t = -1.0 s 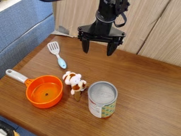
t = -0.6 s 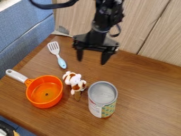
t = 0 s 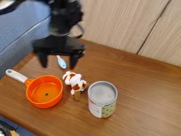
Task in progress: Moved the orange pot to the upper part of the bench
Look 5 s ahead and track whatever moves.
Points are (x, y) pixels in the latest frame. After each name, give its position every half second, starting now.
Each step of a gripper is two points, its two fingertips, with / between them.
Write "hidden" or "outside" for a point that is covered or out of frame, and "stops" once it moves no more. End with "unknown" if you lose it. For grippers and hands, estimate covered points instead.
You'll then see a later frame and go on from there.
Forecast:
orange pot with gray handle: (40, 90) (40, 90) (40, 90) (40, 90) (39, 91) (42, 86) (57, 70) (74, 58) (99, 60) (120, 62) (121, 61)
black robot gripper: (45, 68)/(72, 69) (17, 88)/(45, 87) (16, 98)/(39, 95) (19, 103)/(36, 101) (24, 102)/(30, 101) (26, 96)/(32, 95) (41, 79)/(47, 78) (59, 66)/(65, 64) (85, 68)/(90, 66) (105, 69)/(112, 67) (103, 68)/(115, 67)

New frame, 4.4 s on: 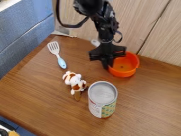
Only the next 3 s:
black robot gripper: (106, 69)/(111, 68) (103, 69)/(115, 67) (100, 68)/(118, 67) (98, 65)/(119, 64) (96, 61)/(117, 59) (94, 56)/(116, 55) (93, 54)/(115, 52)

